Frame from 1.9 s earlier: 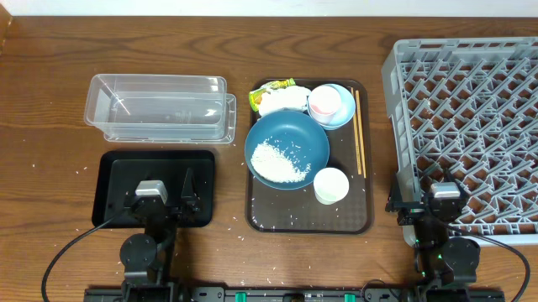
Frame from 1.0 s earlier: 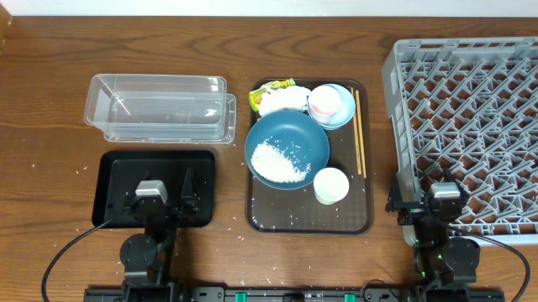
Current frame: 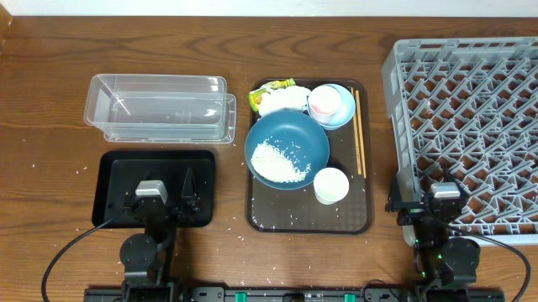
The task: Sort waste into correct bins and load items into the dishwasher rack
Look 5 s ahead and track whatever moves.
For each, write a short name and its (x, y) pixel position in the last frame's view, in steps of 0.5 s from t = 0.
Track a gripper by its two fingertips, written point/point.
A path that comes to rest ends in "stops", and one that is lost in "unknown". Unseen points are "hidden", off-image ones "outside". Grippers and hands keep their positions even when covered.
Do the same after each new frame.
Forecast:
robot's right gripper: (392, 173)/(439, 170) (386, 170)/(403, 170) (430, 158)/(429, 159) (392, 103)/(424, 106) (303, 126)/(349, 112) (292, 157)/(328, 135) (294, 198)/(325, 178) (298, 202)/(323, 189) (304, 206)/(325, 194) (308, 199)/(320, 193) (314, 198)/(318, 196)

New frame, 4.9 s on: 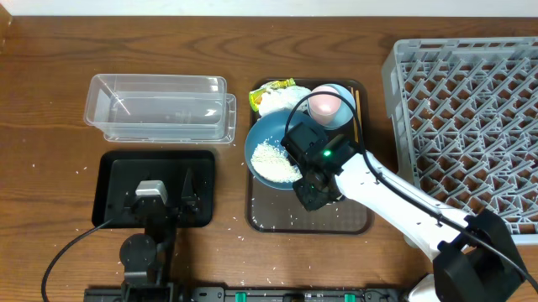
white cup: hidden hidden hidden (449, 85) (468, 70) (486, 55) (485, 72) (488, 76) (496, 75) (486, 98) (486, 98)
robot's right gripper: (312, 199)/(319, 195) (318, 196)/(318, 196) (361, 129)/(361, 129) (481, 67)/(481, 67) (511, 42)/(511, 42) (492, 55)/(492, 55) (494, 74)/(494, 74) (496, 80)/(496, 80) (508, 85)/(507, 88) (524, 92)/(526, 99) (521, 68)/(522, 69)

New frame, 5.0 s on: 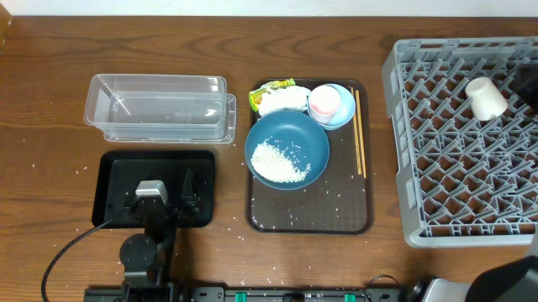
robot's right gripper: (521, 68)/(522, 69) (498, 82)/(498, 82) (480, 82)/(480, 82) (487, 91)/(487, 91) (511, 100)/(511, 100) (498, 80)/(498, 80) (494, 94)/(494, 94) (517, 107)/(517, 107) (471, 18)/(504, 38) (336, 44)/(376, 44) (309, 66)/(351, 55)

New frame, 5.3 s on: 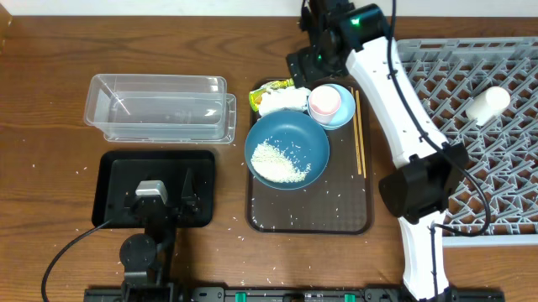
pink cup: (324, 102) (324, 102) (324, 102) (324, 102) (324, 103) (330, 96) (395, 65) (469, 55) (510, 75) (533, 89) (527, 91)
robot's right gripper: (294, 78)/(330, 67) (299, 93)/(320, 89) (306, 102)/(323, 99) (296, 108)/(309, 106) (306, 106)/(309, 105) (314, 105)/(314, 105) (385, 43)/(385, 43) (515, 53)/(515, 53) outside outside outside

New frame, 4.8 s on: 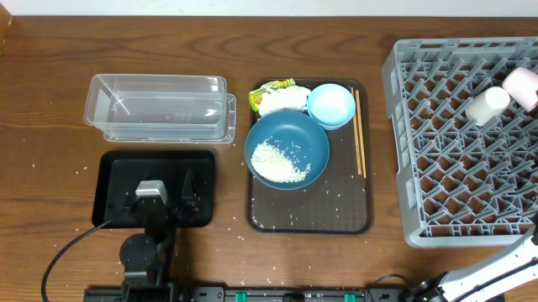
pink cup: (524, 88) (533, 96) (532, 109) (532, 123) (531, 128) stops
robot's right gripper: outside outside outside outside (515, 69)/(528, 84) (400, 58)/(430, 66) (323, 83)/(359, 81) (308, 85)/(341, 80) (340, 92)/(366, 92) (353, 98)/(372, 99) (357, 121)/(366, 121)

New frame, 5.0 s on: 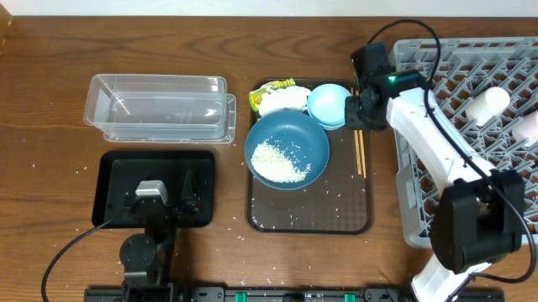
wooden chopstick: (356, 131) (356, 131) (356, 131) (356, 131) (356, 131) (356, 131) (378, 112) (400, 93) (414, 84) (418, 90) (417, 99)
robot's right gripper: (357, 121)/(366, 121) (357, 139)/(368, 139) (350, 147)/(360, 147) (347, 141)/(357, 141) (349, 142)/(359, 141) (350, 142)/(358, 141) (355, 142)/(355, 142) (369, 117)/(369, 117) (436, 97)/(436, 97) (414, 104)/(422, 104) (403, 101)/(434, 103)

